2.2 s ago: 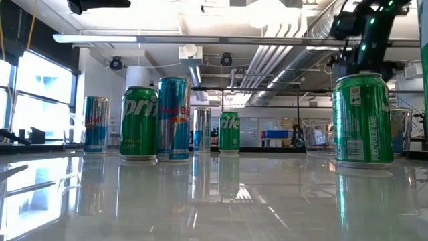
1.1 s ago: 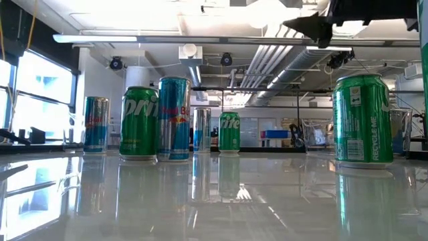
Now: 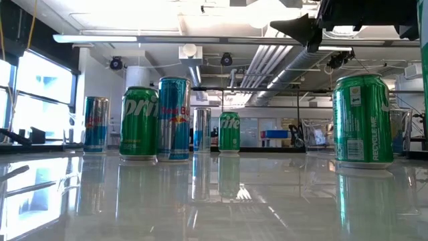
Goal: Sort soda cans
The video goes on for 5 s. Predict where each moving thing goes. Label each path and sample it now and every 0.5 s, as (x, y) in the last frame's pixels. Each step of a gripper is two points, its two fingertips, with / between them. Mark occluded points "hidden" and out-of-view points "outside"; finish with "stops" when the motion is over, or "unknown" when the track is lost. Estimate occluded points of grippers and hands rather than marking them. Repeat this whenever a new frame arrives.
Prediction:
white and blue Spindrift can: hidden hidden hidden hidden hidden (176, 59) (181, 106) (194, 110) (200, 110) (213, 112) (244, 115)
robot's left gripper: outside outside outside outside outside (156, 78)/(171, 51) (174, 100)/(182, 82) (187, 96)/(192, 75) (155, 39)/(161, 21) (160, 90)/(157, 77) (187, 92)/(190, 81)
robot's right gripper: outside/(269, 23) outside/(269, 24) outside/(269, 27) outside/(270, 25) outside/(280, 17) outside/(306, 28) (306, 9)/(308, 39) (309, 14)/(307, 42) outside/(259, 22) (226, 14)/(219, 47) (223, 63)/(226, 77)

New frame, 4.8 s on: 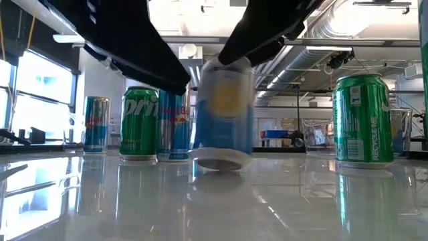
white and blue Spindrift can: (224, 113) (284, 119) (332, 126) (361, 135) (379, 141) (380, 141) (380, 141) (380, 141) (395, 139) (391, 139) (357, 140)
robot's left gripper: (184, 92)/(187, 83) (187, 92)/(189, 81) (187, 92)/(189, 81) (184, 94)/(186, 85) (179, 101)/(183, 94) (178, 103)/(179, 96) (179, 102)/(181, 96) stops
robot's right gripper: (223, 62)/(226, 76) (234, 58)/(231, 78) (292, 70)/(274, 88) (288, 55)/(292, 80) (320, 84)/(350, 104) (319, 107)/(356, 124) (304, 97)/(337, 115) (277, 46)/(302, 86) (303, 101)/(328, 119) (364, 81)/(364, 101) (265, 95)/(283, 110)

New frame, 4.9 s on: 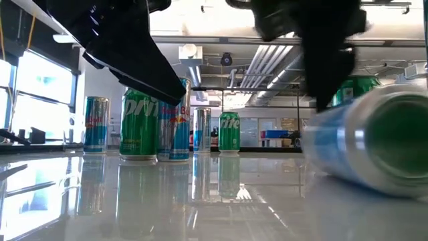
white and blue Spindrift can: (377, 141) (281, 139) (216, 138) (180, 137) (184, 138) (193, 138) (206, 139) (212, 139) stops
robot's left gripper: (180, 103)/(184, 96) (151, 118)/(147, 109) (146, 150)/(143, 125) (152, 151)/(154, 115) (145, 156)/(151, 118) (138, 160)/(147, 128) (163, 149)/(171, 121) (166, 145)/(175, 117) (164, 147)/(173, 118) (165, 145)/(172, 116) (171, 130)/(177, 98)
robot's right gripper: (304, 100)/(316, 116) (269, 65)/(288, 91) (261, 102)/(278, 138) (212, 112)/(239, 160) (214, 118)/(239, 168) (201, 102)/(222, 153) (192, 108)/(212, 156) (207, 100)/(227, 146) (191, 106)/(217, 145) (183, 121)/(209, 160) (181, 120)/(203, 158)

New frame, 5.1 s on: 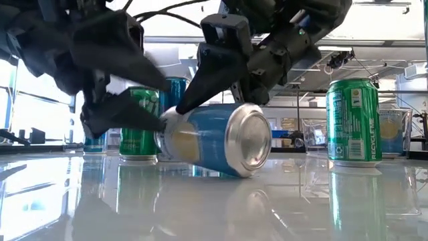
white and blue Spindrift can: (213, 139) (215, 133) (134, 135) (52, 137) (19, 136) (10, 134) (29, 135) (57, 136) (114, 137) (127, 137) (129, 137)
robot's left gripper: (174, 119)/(181, 84) (194, 49)/outside (136, 6)/outside (77, 46)/outside outside (67, 83)/(39, 61) (9, 99)/outside (23, 138)/outside (75, 154)/(61, 141) (110, 168)/(102, 166) (83, 165)/(73, 163)
robot's right gripper: (181, 116)/(202, 155) (181, 106)/(200, 137) (158, 47)/(175, 76) (164, 59)/(177, 81) (164, 64)/(176, 82) (156, 12)/(162, 47) (146, 18)/(153, 50) (147, 80)/(162, 108) (167, 98)/(185, 134) (154, 116)/(180, 152) (158, 112)/(182, 149)

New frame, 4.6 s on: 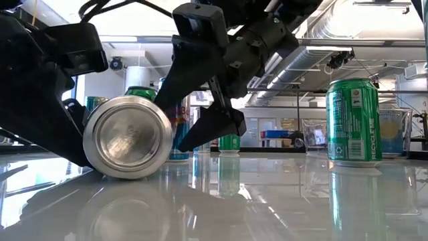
white and blue Spindrift can: (128, 137) (130, 137) (132, 137) (140, 138) (152, 138) (155, 139) (153, 139) (173, 140) (190, 130) (207, 120) (224, 110)
robot's left gripper: (107, 168)/(98, 164) (77, 166)/(67, 165) (89, 147)/(86, 142) (108, 139)/(108, 134) (125, 120)/(131, 111) (130, 119)/(135, 109) (110, 113)/(114, 92) (97, 87)/(98, 60) (84, 101)/(72, 82) (102, 95)/(95, 76) (117, 71)/(112, 44)
robot's right gripper: (157, 114)/(181, 150) (159, 108)/(183, 146) (137, 101)/(169, 147) (122, 111)/(152, 159) (128, 119)/(160, 165) (126, 119)/(158, 165) (132, 123)/(162, 165) (154, 123)/(178, 146) (155, 102)/(174, 114) (169, 109)/(192, 114) (211, 111)/(223, 103)

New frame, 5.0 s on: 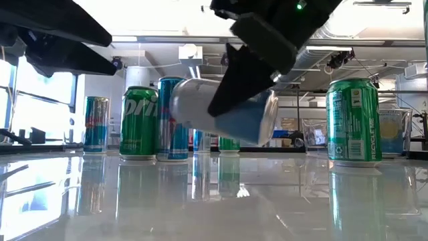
white and blue Spindrift can: (224, 110) (211, 90) (198, 71) (184, 52) (181, 45) (181, 50) (181, 54) (180, 54) (179, 53) (176, 49) (175, 55)
robot's left gripper: (117, 71)/(112, 44) (116, 70)/(110, 43) (140, 54)/(134, 30) outside (127, 14)/outside (138, 52)/(121, 24) (168, 32)/(147, 2) (182, 24)/(149, 18) (175, 27)/(135, 44) (182, 27)/(144, 43) (179, 32)/(146, 42)
robot's right gripper: (211, 111)/(223, 103) (216, 124)/(219, 121) (188, 57)/(193, 82) (174, 21)/(180, 50) (174, 20)/(178, 49) (174, 27)/(179, 55) (173, 31)/(179, 58) (174, 32)/(179, 60) (175, 28)/(173, 62) (172, 21)/(169, 58) (172, 27)/(168, 64)

